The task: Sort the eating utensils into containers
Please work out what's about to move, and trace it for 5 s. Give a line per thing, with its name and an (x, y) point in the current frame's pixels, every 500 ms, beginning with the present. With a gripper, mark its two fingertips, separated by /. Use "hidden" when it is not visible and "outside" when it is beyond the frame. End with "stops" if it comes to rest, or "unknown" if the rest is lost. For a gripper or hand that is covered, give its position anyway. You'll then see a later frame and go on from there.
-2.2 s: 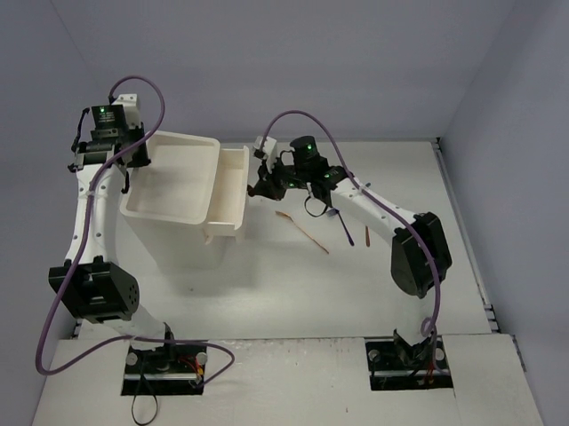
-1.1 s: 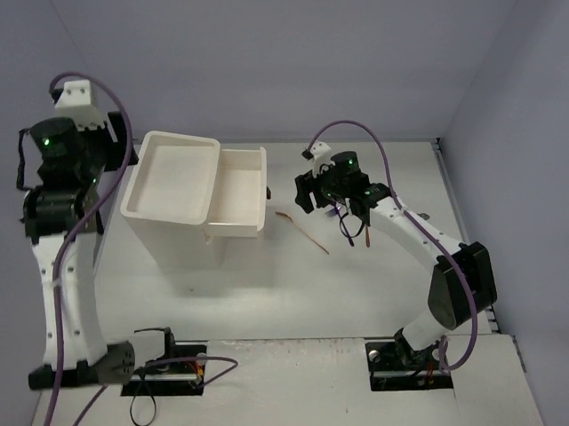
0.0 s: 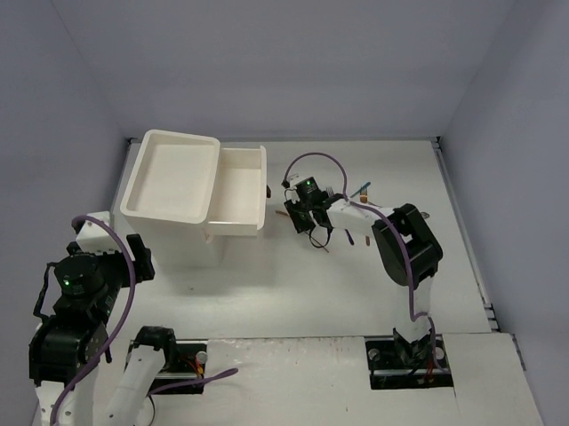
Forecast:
copper fork: (301, 231) (290, 204) (265, 158) (245, 172) (248, 190) stops
dark purple fork: (340, 215) (340, 215) (340, 215) (340, 215) (340, 215) (340, 215) (340, 215) (340, 215) (339, 210) (328, 185) (245, 160)
robot's left gripper: (119, 251)/(148, 248) (121, 250)/(150, 246) (123, 248)/(152, 245) (124, 248)/(153, 245) (126, 247)/(154, 244) stops
robot's right gripper: (299, 228)/(304, 225) (308, 219)/(308, 219) (274, 148)/(274, 148) (241, 165)/(245, 166) (272, 162)/(286, 163) (347, 202)/(363, 203) (343, 225)/(354, 223) (339, 221)/(346, 220) (339, 215)/(339, 215) (331, 175)/(331, 175) (245, 161)/(245, 161)

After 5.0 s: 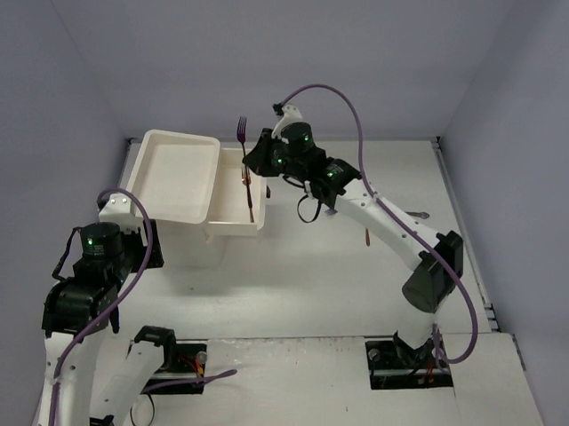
dark purple fork: (245, 160) (226, 196) stops
copper fork: (365, 216) (365, 216) (365, 216) (365, 216) (365, 215) (362, 212) (345, 211) (274, 171) (237, 176) (233, 192) (233, 192)
robot's right gripper: (245, 161)/(245, 161) (232, 171)/(243, 171) (360, 173)/(374, 176) (366, 225)/(378, 226) (361, 226)/(371, 227) (361, 208)/(362, 208) (353, 215)/(353, 215) (270, 160)/(270, 160) (233, 167)/(241, 167) (351, 153)/(374, 156) (385, 197)/(407, 201)

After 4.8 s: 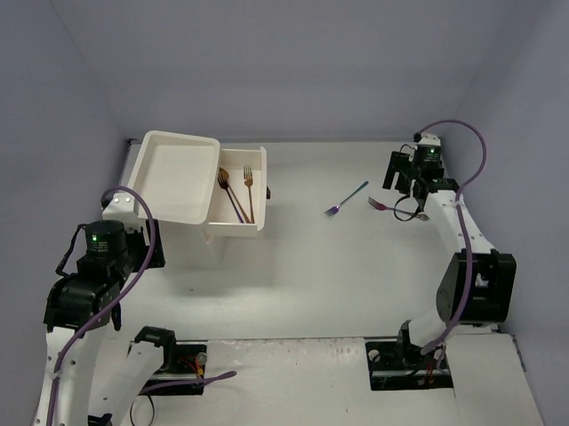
pink fork with ornate handle: (397, 209) (397, 209) (397, 209) (397, 211) (389, 219) (385, 221) (381, 219) (337, 193) (258, 169) (239, 184) (243, 193)
robot's right gripper: (388, 182)/(411, 187) (384, 201)/(405, 204) (387, 201)/(407, 203) (385, 204)/(404, 210) (376, 226)/(395, 231) (382, 227)/(393, 229) (379, 218)/(380, 218) (361, 206)/(361, 206) (246, 143)/(246, 143) (225, 170)/(237, 169) (345, 141)/(360, 143)

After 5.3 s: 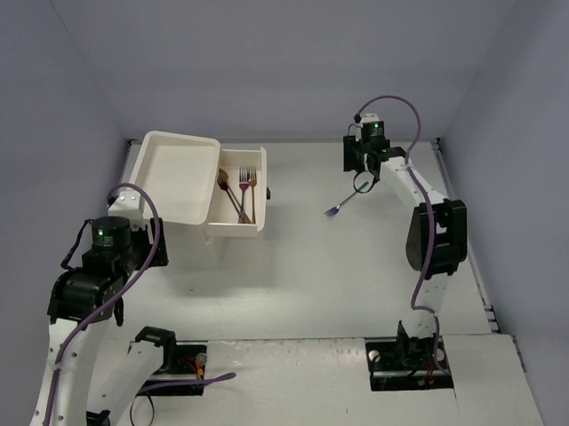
iridescent fork with blue handle: (346, 200) (346, 200) (346, 201) (346, 215) (341, 242) (337, 245) (337, 245) (336, 245) (327, 220) (294, 165) (248, 164)
robot's right gripper: (348, 164)/(362, 164) (343, 180)/(355, 177) (350, 186)/(362, 184) (358, 212)/(371, 212) (341, 237)/(354, 238) (333, 233)/(346, 230) (337, 247)/(347, 245) (333, 241)/(338, 239) (329, 234)/(329, 234) (290, 144)/(290, 144) (240, 158)/(240, 158)

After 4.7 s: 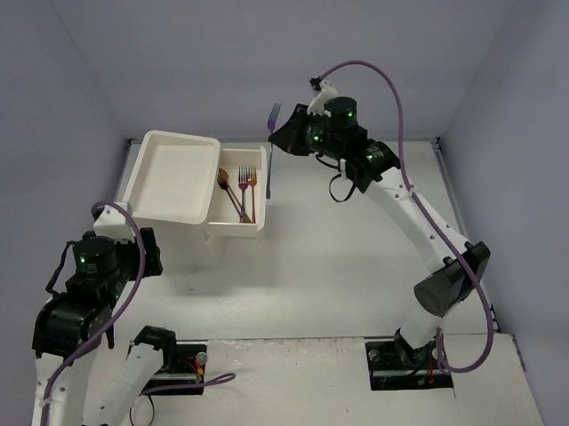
white plastic drawer: (237, 192) (237, 192) (237, 192) (237, 192) (237, 192) (235, 191) (233, 190) (228, 190) (219, 189) (210, 188) (210, 188)
iridescent fork with blue handle: (271, 147) (233, 176) (237, 193) (237, 193) (237, 193) (235, 193) (233, 191) (231, 191) hidden hidden hidden
robot's left gripper: (130, 248)/(158, 247) (130, 248)/(158, 246) (128, 241)/(156, 239) (118, 165)/(149, 164) (127, 152)/(151, 152) (134, 161)/(152, 161) (143, 166)/(147, 166) (137, 165)/(141, 165) (140, 164)/(144, 164) (134, 151)/(154, 149) (62, 167)/(107, 162)
robot's right gripper: (269, 139)/(269, 139) (233, 165)/(234, 165) (230, 167)/(240, 168) (292, 160)/(307, 161) (293, 186)/(309, 185) (272, 196)/(286, 194) (266, 194)/(281, 192) (252, 188)/(267, 185) (212, 212)/(227, 207) (223, 203)/(241, 196) (361, 166)/(402, 163)

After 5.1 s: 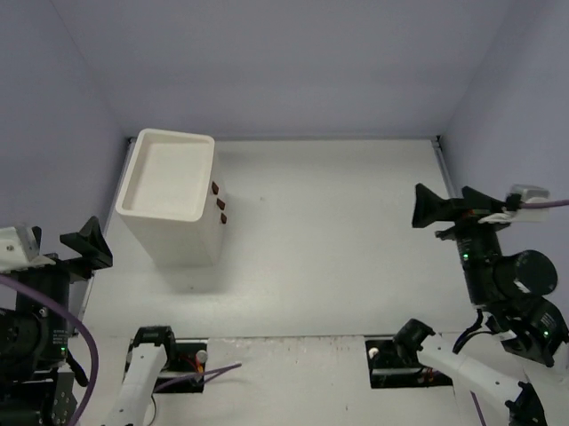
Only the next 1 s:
robot's left gripper: (48, 219)/(97, 211) (78, 265)/(120, 260) (90, 272)/(129, 267)
robot's right gripper: (415, 183)/(457, 185) (441, 217)/(484, 223) (437, 219)/(479, 228)

